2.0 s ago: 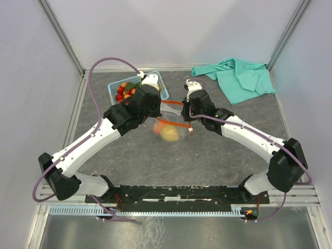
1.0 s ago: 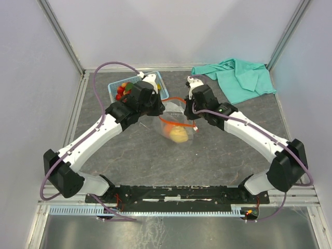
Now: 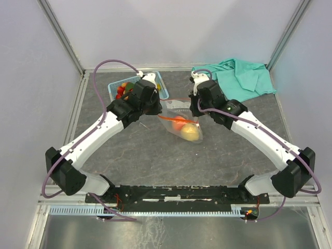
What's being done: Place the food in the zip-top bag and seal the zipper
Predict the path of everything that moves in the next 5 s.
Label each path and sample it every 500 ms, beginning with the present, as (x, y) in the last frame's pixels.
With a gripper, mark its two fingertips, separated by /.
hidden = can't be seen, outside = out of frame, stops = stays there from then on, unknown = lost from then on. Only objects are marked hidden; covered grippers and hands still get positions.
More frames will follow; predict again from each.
clear zip-top bag with orange zipper: (181, 119) (188, 117) (191, 114) (190, 115) (191, 117) (193, 118) (193, 118) (193, 119) (191, 120) (188, 116) (183, 117)
orange-red peach: (179, 123) (185, 124) (190, 118) (188, 120) (189, 123) (190, 125) (191, 125) (190, 125) (187, 125) (182, 117) (181, 117)
pale yellow round fruit: (190, 132) (196, 132) (200, 128) (199, 130) (199, 132) (200, 134) (201, 134) (200, 134) (198, 133) (193, 126) (191, 124)
yellow starfruit: (153, 89) (153, 89) (153, 89) (153, 89) (153, 90) (152, 90) (151, 93) (150, 88) (153, 83) (166, 103) (175, 110)
robot's left gripper: (161, 107)/(161, 107) (153, 100)/(166, 101) (141, 87)/(157, 90) (147, 84)/(160, 89) (149, 86)/(160, 91) (151, 92)/(158, 95) (149, 93)/(157, 96) (146, 89)/(154, 91) (149, 85)/(159, 89) (164, 106)/(173, 108) (173, 113)/(181, 111)
robot's right gripper: (191, 107)/(191, 107) (197, 108)/(197, 108) (201, 104)/(201, 104) (199, 106)/(199, 106) (201, 108)/(201, 108) (202, 110)/(202, 110) (202, 110)/(202, 110) (201, 111)/(201, 111) (199, 110)/(199, 110) (195, 106)/(195, 106) (190, 106)/(190, 106)

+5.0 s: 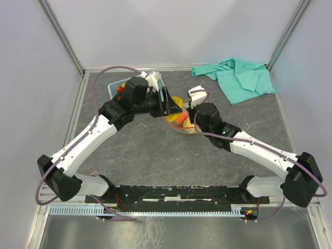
clear zip-top bag with orange zipper: (183, 118) (181, 114) (178, 117) (177, 120) (178, 121) (179, 123) (178, 124) (178, 125) (178, 125) (179, 121) (180, 122)
pale yellow round fruit: (191, 125) (186, 120) (188, 122) (190, 127) (191, 129) (192, 130) (191, 131) (191, 132) (191, 132) (187, 132) (187, 134)
yellow starfruit: (175, 109) (172, 114) (168, 116) (163, 117) (164, 121) (169, 127) (175, 130) (179, 132) (179, 131) (173, 127) (173, 129)
robot's left gripper: (173, 112)/(181, 110) (171, 121)/(180, 117) (165, 120)/(174, 114) (159, 119)/(168, 113) (164, 124)/(173, 118) (163, 127)/(173, 121) (161, 127)/(173, 120) (146, 128)/(159, 122) (159, 122)/(159, 122) (161, 111)/(161, 111) (163, 113)/(163, 113)
robot's right gripper: (190, 107)/(190, 107) (188, 101)/(188, 101) (183, 107)/(183, 107) (183, 113)/(183, 113) (184, 113)/(184, 113) (182, 113)/(182, 113) (183, 114)/(183, 114) (185, 113)/(185, 113) (187, 114)/(187, 114) (198, 110)/(198, 110) (191, 114)/(198, 111)

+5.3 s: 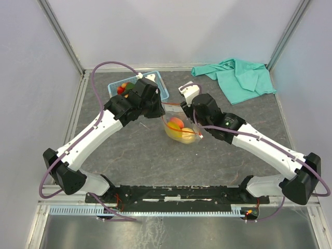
clear zip-top bag with orange zipper: (181, 122) (182, 121) (192, 121) (194, 121) (193, 122) (194, 123) (195, 123) (195, 122) (195, 123) (193, 122) (192, 123)
orange-red peach: (177, 123) (179, 122) (192, 121) (195, 120) (193, 123) (194, 123) (195, 122) (196, 122) (195, 122) stops
pale yellow round fruit: (187, 135) (189, 133) (204, 131) (207, 131) (205, 134) (206, 134) (208, 132) (208, 132) (207, 133) (205, 134) (204, 134)
yellow starfruit: (173, 130) (175, 128) (190, 129) (193, 128) (190, 130) (191, 131) (193, 130) (193, 130) (192, 130) (190, 130) (188, 130)
red grape bunch: hidden hidden hidden (144, 102) (144, 102) (143, 102) (142, 103) (142, 101) (140, 96) (143, 92) (161, 98)
robot's left gripper: (164, 112)/(164, 112) (165, 112)/(165, 112) (158, 109)/(169, 108) (135, 99)/(150, 98) (140, 91)/(152, 94) (144, 96)/(154, 100) (148, 103)/(155, 106) (151, 102)/(153, 103) (145, 84)/(147, 84) (147, 81)/(148, 81) (164, 86)/(166, 86)
robot's right gripper: (188, 110)/(196, 105) (191, 105)/(191, 105) (199, 104)/(199, 104) (204, 104)/(204, 104) (202, 106)/(202, 106) (202, 107)/(202, 107) (202, 107)/(202, 107) (202, 107)/(202, 107) (202, 107)/(202, 107) (201, 107)/(201, 107) (197, 108)/(197, 108)

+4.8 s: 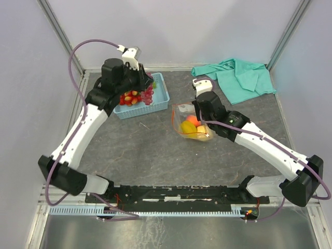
clear zip-top bag with orange zipper: (192, 122) (191, 124) (190, 127) (188, 129) (188, 129) (189, 129) (190, 128) (188, 126) (186, 124) (194, 126) (193, 124)
orange-red peach: (193, 121) (192, 123) (191, 124) (191, 125) (191, 125) (195, 126) (197, 127) (191, 127) (182, 126) (195, 126) (194, 122)
pale yellow round fruit: (204, 133) (204, 134) (203, 135) (202, 137) (199, 138) (199, 139) (203, 137) (199, 138) (192, 139) (203, 140) (201, 137)
yellow starfruit: (189, 129) (188, 131) (187, 133) (186, 133) (184, 132) (186, 131) (189, 132) (184, 133) (175, 134) (186, 133) (185, 130)
red grape bunch: (148, 92) (170, 104) (181, 112) (181, 119) (180, 119) (182, 122) (183, 126) (183, 130) (182, 134) (194, 136) (193, 132)
robot's left gripper: (151, 80)/(153, 80) (176, 93)/(177, 94) (187, 104)/(189, 106) (185, 112)/(187, 113) (183, 111)/(184, 112) (178, 108)/(185, 115) (165, 107)/(178, 112) (160, 135)/(167, 136) (174, 124)/(174, 124) (177, 128)/(177, 128) (176, 123)/(176, 123)
robot's right gripper: (199, 107)/(199, 107) (195, 110)/(195, 110) (192, 112)/(192, 112) (192, 113)/(192, 113) (189, 114)/(189, 114) (188, 115)/(188, 115) (189, 113)/(189, 113) (188, 114)/(188, 114) (198, 112)/(198, 112) (203, 112)/(203, 112) (210, 111)/(210, 111)

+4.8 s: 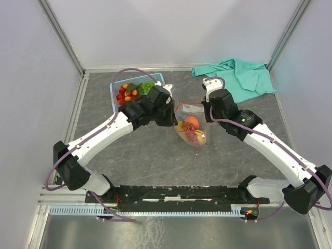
clear zip-top bag with orange zipper: (191, 123) (196, 124) (204, 125) (205, 124) (204, 123) (204, 124) stops
orange-red peach: (191, 123) (198, 121) (207, 120) (208, 120) (206, 120) (206, 122) stops
pale yellow round fruit: (198, 138) (206, 135) (217, 131) (219, 130) (218, 130) stops
yellow starfruit: (183, 130) (189, 129) (200, 130) (202, 129) (200, 128) stops
red grape bunch: (190, 133) (196, 131) (205, 130) (205, 130) (203, 131) (201, 132) (201, 133) stops
green grape bunch: (148, 87) (148, 87) hidden (148, 87) (148, 87) (148, 87) (149, 89) (149, 99) (149, 103) stops
light blue plastic basket: (140, 96) (140, 96) (140, 96) (140, 96) (140, 96) (140, 96) (140, 94) (138, 101) (138, 104) stops
red lychee cluster with leaves: (130, 94) (130, 94) (130, 94) (130, 94) (130, 94) (130, 94) (131, 96) (130, 104) (129, 108) stops
robot's left gripper: (177, 124)/(177, 124) (174, 126)/(174, 126) (165, 116)/(175, 116) (148, 94)/(161, 94) (142, 80)/(155, 83) (142, 89)/(153, 94) (143, 88)/(152, 93) (142, 103)/(150, 106) (141, 100)/(151, 104) (150, 94)/(158, 100) (150, 102)/(156, 106)

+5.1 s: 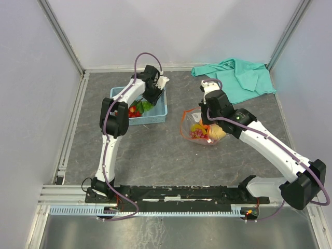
clear zip-top bag with orange zipper: (203, 127) (203, 127) (204, 129) (202, 129) (199, 128) stops
pale yellow round fruit: (217, 132) (217, 133) (218, 135) (215, 135) (213, 135) (211, 135) stops
red grape bunch: (199, 134) (199, 135) (200, 137) (197, 137) (194, 136) (192, 136) (191, 137) (192, 137) stops
green grape bunch: (148, 104) (148, 104) (153, 90) (163, 96) (175, 107) (184, 119) (185, 123) (188, 127) (189, 128) (189, 130) (186, 129)
robot's left gripper: (152, 103)/(155, 106) (155, 98)/(157, 99) (156, 79)/(158, 80) (163, 85)/(165, 85) (177, 100)/(179, 100) (182, 109)/(184, 109) (181, 112)/(183, 112) (189, 122)/(191, 122) (190, 121)/(198, 119) (178, 121)/(192, 119) (163, 128)/(177, 126)
robot's right gripper: (203, 116)/(203, 116) (204, 117)/(204, 117) (206, 118)/(206, 118) (203, 117)/(203, 117) (197, 116)/(197, 116) (192, 117)/(192, 117) (191, 116)/(191, 116) (191, 116)/(191, 116) (193, 116)/(193, 116) stops

